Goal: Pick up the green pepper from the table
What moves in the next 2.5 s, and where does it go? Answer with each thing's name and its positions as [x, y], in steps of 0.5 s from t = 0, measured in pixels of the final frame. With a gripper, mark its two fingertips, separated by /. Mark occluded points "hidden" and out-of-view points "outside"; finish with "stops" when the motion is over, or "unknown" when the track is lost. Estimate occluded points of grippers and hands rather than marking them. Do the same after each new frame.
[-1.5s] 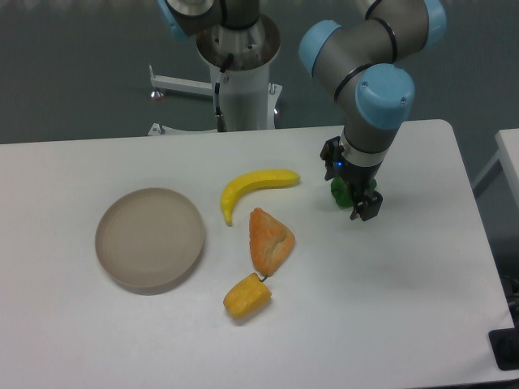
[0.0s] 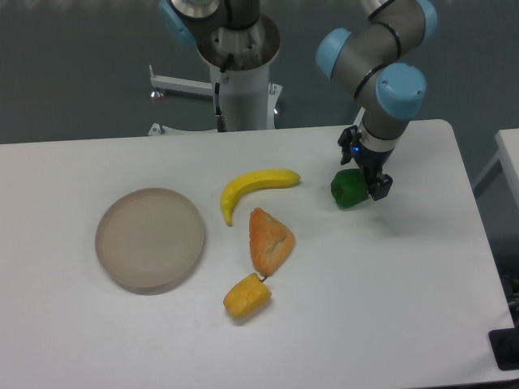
green pepper: [349, 189] [351, 190] [352, 192] [348, 193] [330, 212] [328, 216]
gripper: [367, 196]/[347, 164] [360, 201]/[342, 169] [360, 197]/[355, 189] [354, 197]/[348, 189] [335, 220]/[329, 212] [334, 221]/[328, 213]

